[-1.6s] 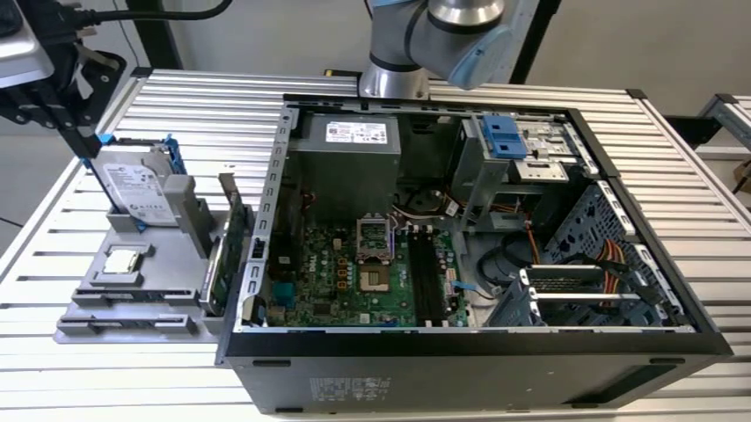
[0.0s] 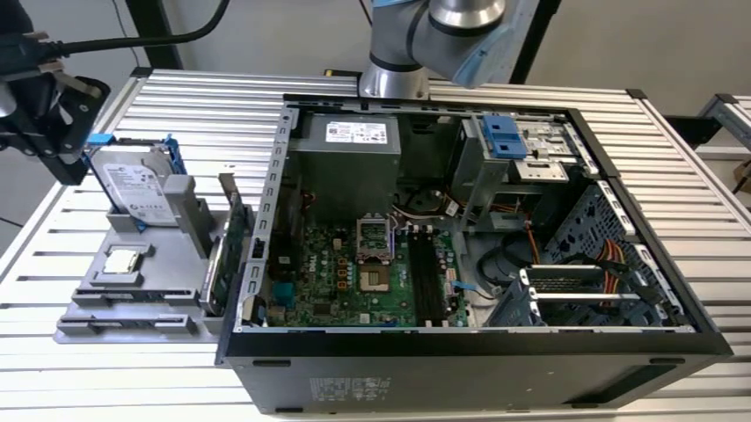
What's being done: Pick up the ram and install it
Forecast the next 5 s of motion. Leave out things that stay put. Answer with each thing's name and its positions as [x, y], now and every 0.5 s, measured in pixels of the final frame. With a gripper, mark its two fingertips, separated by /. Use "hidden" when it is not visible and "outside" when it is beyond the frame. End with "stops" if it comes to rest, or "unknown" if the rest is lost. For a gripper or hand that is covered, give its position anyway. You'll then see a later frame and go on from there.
gripper: [78, 175]/[78, 175] [71, 185]/[71, 185] [66, 187]/[66, 187] stops

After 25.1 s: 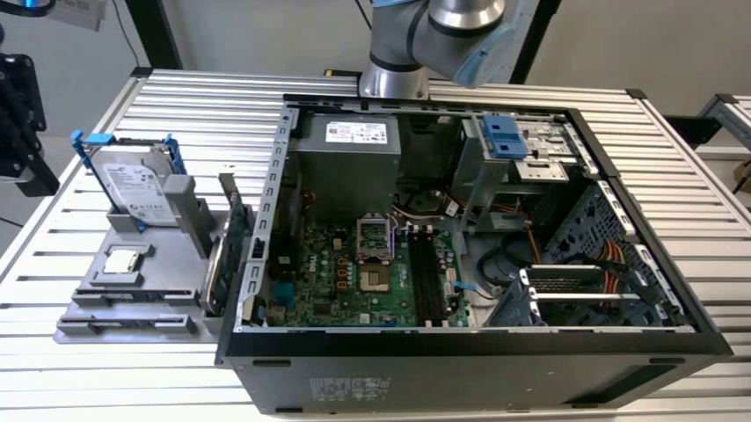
gripper: [45, 188]/[45, 188] [45, 188]/[45, 188] [46, 189]/[46, 189] [47, 189]/[47, 189] [52, 190]/[52, 190] [56, 190]/[56, 190] [63, 191]/[63, 191] [62, 192]/[62, 192] [61, 194]/[61, 194] [61, 195]/[61, 195] [73, 150]/[29, 224]

